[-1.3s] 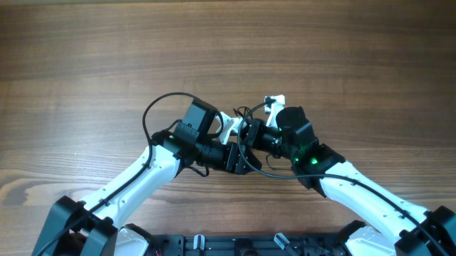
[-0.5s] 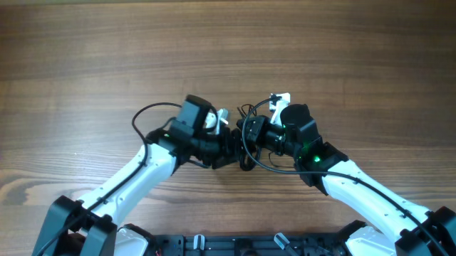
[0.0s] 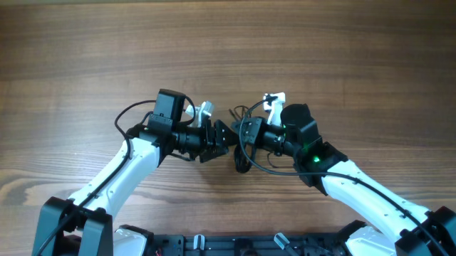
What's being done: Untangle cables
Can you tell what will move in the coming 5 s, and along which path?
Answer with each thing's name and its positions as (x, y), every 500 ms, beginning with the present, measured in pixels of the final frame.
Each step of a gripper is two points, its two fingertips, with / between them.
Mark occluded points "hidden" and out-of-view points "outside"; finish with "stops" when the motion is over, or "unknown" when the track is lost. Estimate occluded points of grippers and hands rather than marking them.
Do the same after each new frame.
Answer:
black USB cable: (243, 146) (242, 146) (241, 146) (237, 146) (221, 145) (214, 144) (218, 143) (224, 138) (226, 134) (228, 129) (225, 109)
thin black cable: (244, 129) (243, 129) (242, 129) (239, 130) (236, 133) (236, 133) (242, 145) (256, 160) (256, 160) (255, 160) (238, 119)
black cable with silver plug: (243, 149) (242, 149) (241, 149) (237, 149) (220, 147) (214, 146) (218, 145) (226, 141) (226, 137) (227, 132) (227, 109)
robot's left gripper: (229, 150)/(241, 141) (230, 150)/(241, 142) (239, 153)/(247, 148) (242, 148)/(243, 148) (205, 136)/(205, 136) (216, 132)/(216, 132) (230, 129)/(230, 129) (221, 121)/(221, 121) (215, 112)/(215, 112) (220, 104)/(220, 104) (202, 93)/(202, 93)
robot's right gripper: (231, 126)/(231, 126) (227, 125)/(227, 125) (227, 124)/(227, 124) (224, 126)/(225, 126) (236, 140)/(237, 140) (226, 134)/(226, 134) (217, 131)/(218, 134) (245, 121)/(263, 142) (231, 144)/(249, 163) (225, 144)/(240, 167) (257, 126)/(273, 152)

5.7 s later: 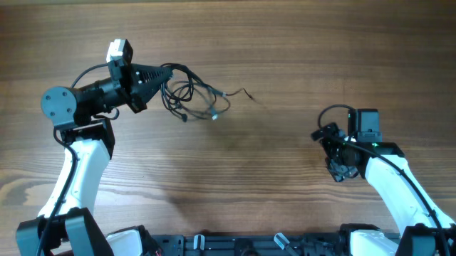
black USB cable: (191, 94) (202, 95) (207, 94) (213, 88) (232, 92) (224, 99) (217, 106) (202, 111) (185, 111) (184, 113) (187, 117)
thin black cable: (203, 97) (214, 102) (224, 105) (223, 97) (240, 101) (225, 111) (211, 122) (194, 127) (181, 124) (184, 118) (190, 115)
black cable with silver plug: (192, 97) (204, 98) (209, 96) (214, 90) (232, 95) (225, 101) (217, 108) (203, 113) (187, 113) (186, 115) (189, 118)
robot's left gripper: (171, 73)/(171, 73) (194, 71)/(194, 71) (188, 64)/(188, 64) (193, 60)/(193, 60) (215, 66)/(215, 66) (243, 76)/(243, 76) (242, 71)/(242, 71) (216, 60)/(216, 60) (173, 60)/(173, 59) (174, 67)/(174, 67) (193, 72)/(193, 72)
robot's right gripper: (311, 136)/(327, 165) (241, 138)/(260, 142) (197, 168)/(217, 151) (189, 135)/(220, 113) (196, 122)/(229, 102) (216, 103)/(250, 89) (213, 116)/(213, 116) (181, 171)/(181, 170) (195, 166)/(196, 166) (183, 173)/(216, 160) (175, 165)/(206, 148)

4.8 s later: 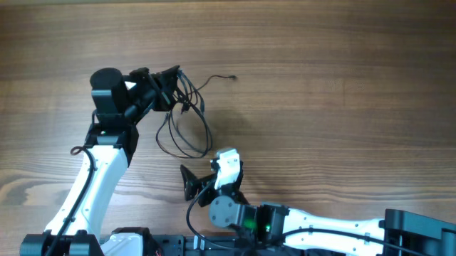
black USB cable: (185, 117) (192, 117) (199, 116) (205, 116) (205, 118) (205, 121) (208, 120) (214, 108) (211, 115) (207, 124) (205, 122)
thin black cable: (190, 114) (192, 118) (194, 121) (196, 126) (196, 135) (196, 144) (198, 149) (206, 127) (216, 127) (222, 136) (220, 134)
black cable with silver plug: (186, 119) (193, 117) (201, 115) (207, 115) (208, 118) (209, 122) (212, 121) (218, 108) (220, 115) (221, 124) (218, 124)
robot's left gripper: (180, 69)/(180, 69) (217, 78)/(217, 78) (228, 79)/(228, 79) (193, 63)/(193, 63) (161, 64)/(161, 64) (163, 68)/(163, 68) (194, 72)/(194, 72) (204, 40)/(204, 40) (210, 89)/(210, 89) (220, 129)/(235, 120) (197, 117)/(214, 104)
robot's right gripper: (182, 166)/(216, 155) (178, 152)/(205, 134) (186, 141)/(186, 141) (186, 189)/(186, 189) (228, 173)/(229, 173) (239, 161)/(271, 163) (200, 149)/(230, 136) (188, 157)/(218, 139) (215, 140)/(246, 136) (255, 121)/(285, 127) (244, 133)/(273, 136)

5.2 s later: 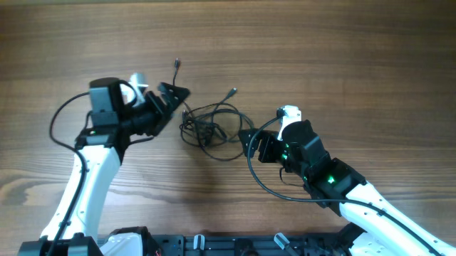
black USB cable: (203, 121) (203, 121) (198, 129) (197, 135) (197, 135) (197, 135) (197, 135) (197, 135) (197, 134) (205, 140) (209, 146)
thin black cable: (217, 134) (217, 134) (215, 142) (214, 144) (214, 144) (214, 144) (214, 144) (213, 143) (213, 142) (221, 142) (226, 144)
black cable with silver plug: (215, 124) (215, 124) (212, 136) (208, 144) (208, 144) (208, 144) (208, 144) (207, 144) (206, 144) (206, 150) (205, 154)
robot's left gripper: (172, 112)/(187, 92) (196, 97)/(208, 84) (189, 160)/(199, 148) (167, 123)/(185, 107) (165, 121)/(186, 105) (161, 123)/(183, 106) (159, 123)/(181, 106) (159, 123)/(181, 106) (159, 123)/(181, 106) (173, 122)/(195, 112) (200, 105)/(218, 111)
robot's right gripper: (240, 132)/(268, 135) (231, 122)/(257, 124) (249, 126)/(278, 133) (250, 108)/(270, 113) (231, 109)/(244, 114) (242, 126)/(254, 126) (243, 136)/(256, 128) (244, 136)/(246, 135) (248, 139)/(248, 139) (245, 114)/(246, 113) (242, 128)/(243, 127)

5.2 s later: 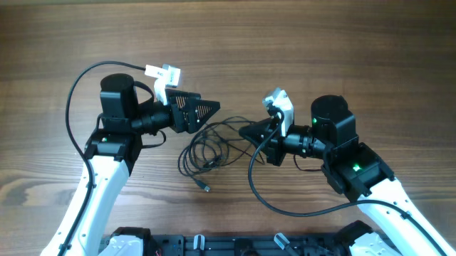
thin black cable: (225, 146) (225, 148) (224, 155) (228, 159) (227, 150) (225, 144) (223, 145) (222, 148) (222, 151) stops
robot's left gripper: (201, 96)/(218, 106) (201, 98)/(220, 114) (212, 113)/(224, 129) (184, 109)/(197, 104) (195, 135)/(207, 119) (200, 119)/(213, 105) (198, 96)/(209, 93) (202, 100)/(210, 103) (214, 110)/(218, 118) (221, 118)/(225, 128) (227, 126)/(230, 130)
robot's right gripper: (240, 132)/(240, 132) (238, 138)/(238, 138) (238, 162)/(238, 162) (242, 149)/(243, 149) (237, 103)/(237, 103) (229, 96)/(230, 96) (224, 108)/(224, 108) (221, 127)/(221, 127) (221, 140)/(221, 140) stops

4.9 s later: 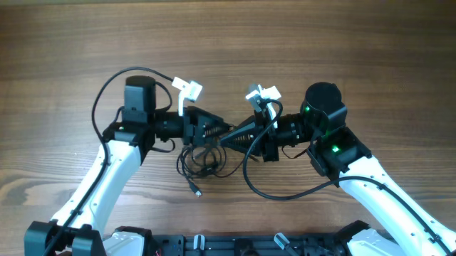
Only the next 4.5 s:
black USB cable: (204, 151) (198, 149) (178, 134) (175, 133) (175, 135) (185, 134) (187, 134) (187, 134) (179, 122) (165, 125)
thin black cable: (222, 154) (221, 153) (254, 135) (277, 143) (299, 156) (300, 156) (301, 155) (301, 155) (315, 148) (322, 144)
black cable with silver plug: (202, 161) (202, 161) (212, 153) (219, 153) (227, 155) (227, 155) (227, 155) (227, 155) (279, 108) (321, 89)
robot's left gripper: (224, 122)/(229, 128) (212, 119)/(212, 119) (129, 101)/(129, 101) (114, 111)/(114, 110) (119, 115)/(119, 115) (150, 110)/(150, 110) (157, 111)/(157, 111) (156, 111)/(156, 111) (125, 115)/(125, 115) (86, 137)/(86, 137)
robot's right gripper: (221, 142)/(221, 142) (222, 136)/(222, 136) (306, 93)/(306, 93) (441, 89)/(442, 90) (372, 96)/(384, 106) (256, 126)/(269, 119) (222, 149)/(231, 138) (227, 143)/(227, 143) (315, 39)/(315, 39) (401, 34)/(401, 34)

